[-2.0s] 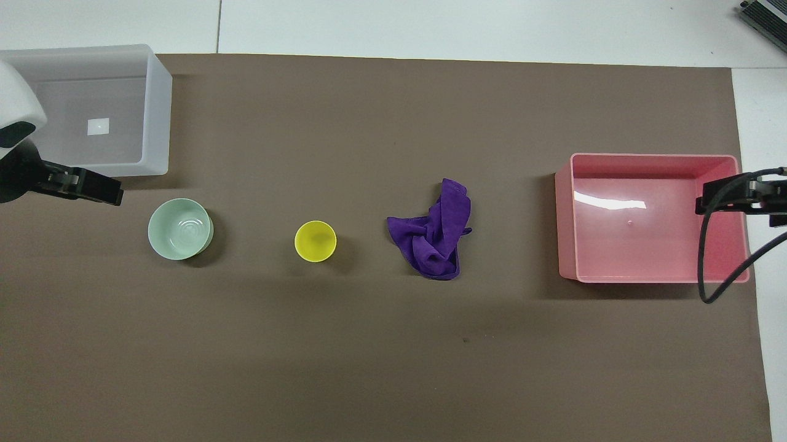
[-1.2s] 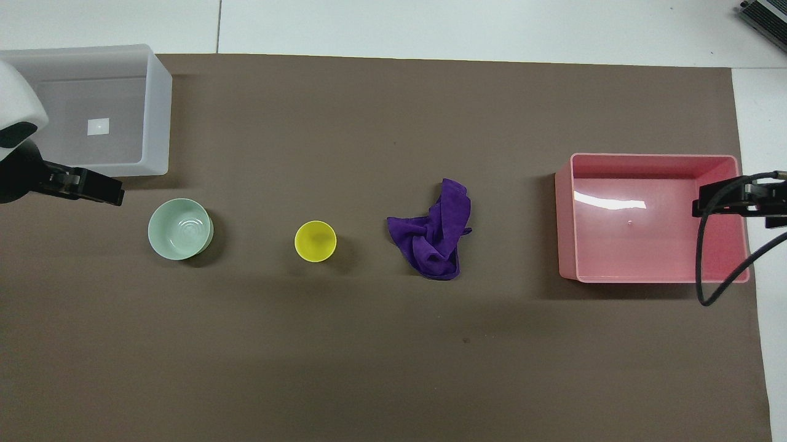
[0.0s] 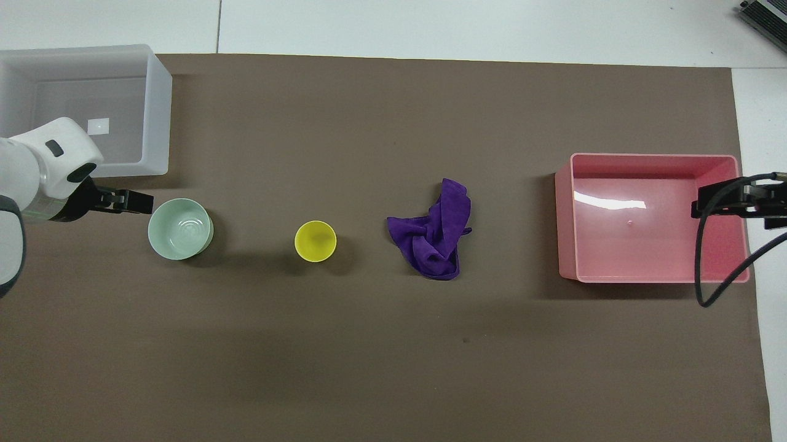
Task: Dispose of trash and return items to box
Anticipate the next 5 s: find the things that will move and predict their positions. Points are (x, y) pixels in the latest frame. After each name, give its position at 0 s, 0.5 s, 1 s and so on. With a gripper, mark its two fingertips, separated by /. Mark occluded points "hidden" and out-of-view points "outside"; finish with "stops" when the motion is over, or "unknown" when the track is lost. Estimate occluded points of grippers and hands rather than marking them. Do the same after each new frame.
pale green bowl: (181, 230) (181, 230) (181, 230) (179, 225) (168, 208) (129, 167) (87, 119) (82, 110) (93, 119) stops
purple cloth: (434, 233) (434, 233) (434, 233) (434, 233) (434, 233) (434, 233) (434, 233) (436, 232) (439, 231) (440, 227) (456, 224)
robot's left gripper: (143, 203)/(87, 198) (164, 216)/(115, 214) (177, 216)/(133, 214) (166, 217)/(147, 217) (132, 208)/(130, 208) (102, 166)/(101, 166) (43, 110)/(41, 110) (44, 106)/(43, 107) (60, 121)/(58, 121) (68, 119)/(59, 120) (73, 89)/(24, 96)
robot's right gripper: (765, 221)/(697, 210) (746, 216)/(679, 208) (650, 199)/(590, 192) (545, 194)/(493, 188) (490, 210)/(443, 206) (470, 222)/(427, 218) (455, 229)/(414, 227) (443, 231)/(425, 229) (437, 227)/(433, 226) (442, 220)/(438, 219) (463, 216)/(458, 215)

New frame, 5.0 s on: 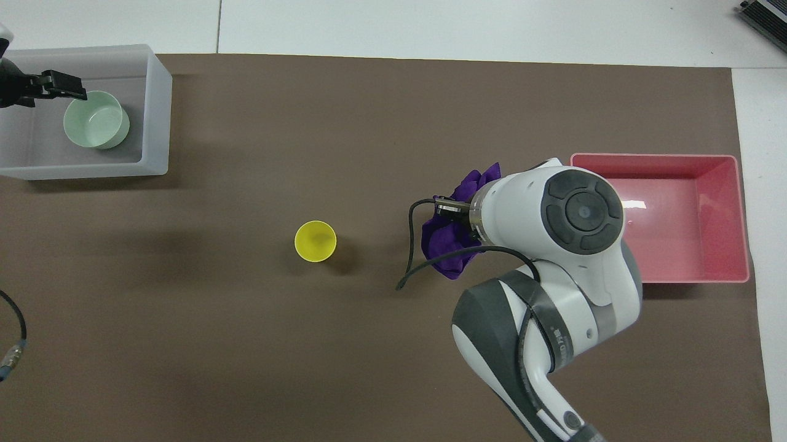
yellow cup: (316, 242) (316, 242) (316, 242) (316, 242) (315, 241) (269, 201) (157, 149) (78, 127) (74, 123) (88, 122) (91, 122)
purple cloth: (457, 223) (525, 211) (586, 196) (646, 193) (689, 189) (674, 195) (648, 210) (634, 223) (623, 228) stops
robot's left gripper: (75, 89)/(26, 96) (162, 147)/(110, 147) (278, 194)/(229, 192) (315, 234)/(271, 229) (310, 241)/(293, 239) (267, 205)/(265, 205) (133, 140)/(132, 140) (43, 124)/(41, 124) (45, 120)/(43, 120) (62, 116)/(60, 117) (75, 119)/(64, 120)
robot's right gripper: (465, 216)/(461, 215) (532, 202)/(528, 200) (594, 185)/(588, 184) (652, 180)/(647, 179) (706, 178)/(700, 178) (678, 183)/(673, 183) (650, 202)/(645, 202) (640, 215)/(636, 214) (650, 217)/(618, 215) (658, 217)/(614, 215) (643, 213)/(599, 209)

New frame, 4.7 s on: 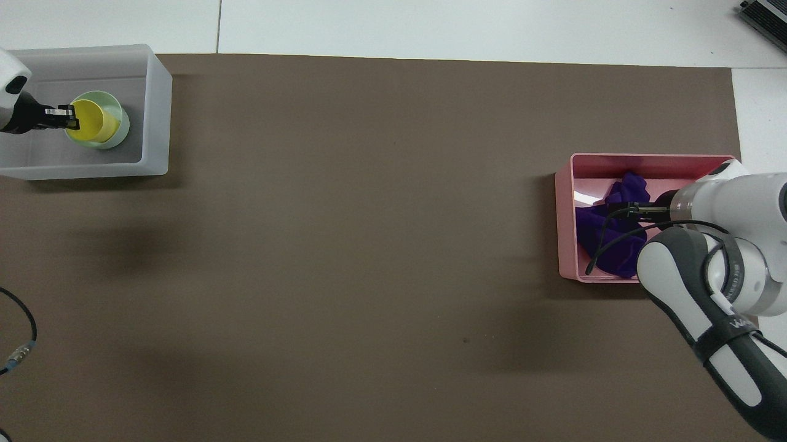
robot's left gripper: (69, 119)/(67, 119) (81, 113)/(50, 115) (124, 115)/(72, 109) (146, 164)/(87, 155) (110, 185)/(43, 176) (96, 196)/(27, 188) stops
robot's right gripper: (654, 216)/(610, 212) (654, 208)/(607, 203) (659, 205)/(608, 199) (698, 195)/(639, 187) (746, 196)/(680, 185) (773, 201)/(703, 190) (757, 210)/(689, 200) (763, 208)/(695, 198) stops

